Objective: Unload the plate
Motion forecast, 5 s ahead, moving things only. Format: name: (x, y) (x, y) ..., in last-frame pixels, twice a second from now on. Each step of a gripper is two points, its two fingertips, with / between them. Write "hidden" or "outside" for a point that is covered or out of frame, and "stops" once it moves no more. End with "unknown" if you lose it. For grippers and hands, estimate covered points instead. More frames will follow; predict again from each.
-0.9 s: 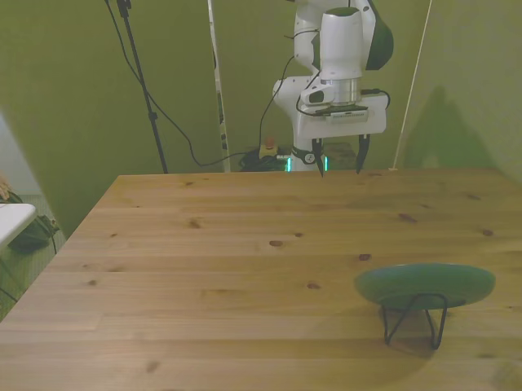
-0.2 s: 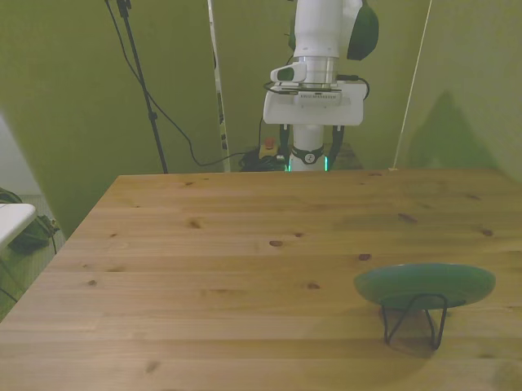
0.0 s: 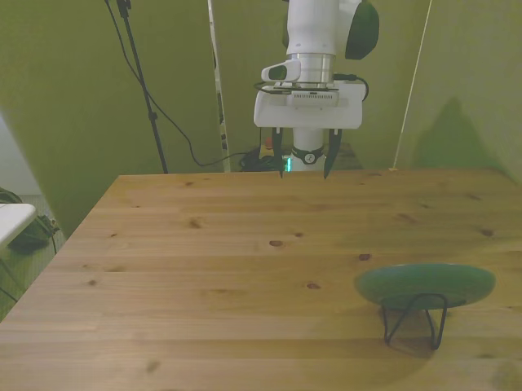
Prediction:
gripper: (285, 172)/(324, 173) (268, 188)/(318, 190) (276, 208)/(332, 206) (289, 220)/(340, 211) (309, 231)/(347, 216) (340, 254)/(373, 240) (371, 250)/(400, 234) (386, 249)/(415, 232) (382, 250)/(404, 232) (386, 268)/(402, 250) (394, 273)/(405, 255)

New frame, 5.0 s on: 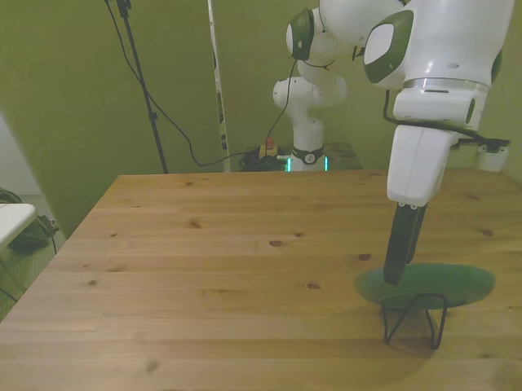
green plate: (425, 286) (425, 286) (424, 286) (427, 289) (432, 277) (467, 236) (495, 174) (466, 154) (414, 177) (395, 209) (383, 220)
gripper: (394, 273)/(405, 255) (407, 282)/(414, 265) (411, 279)/(415, 270) (414, 273)/(414, 271) (416, 264)/(416, 264) (454, 220)/(454, 220) (513, 147)/(513, 147) (421, 122)/(421, 122) (362, 164)/(362, 164) (348, 197)/(348, 197) (339, 210)/(339, 210)

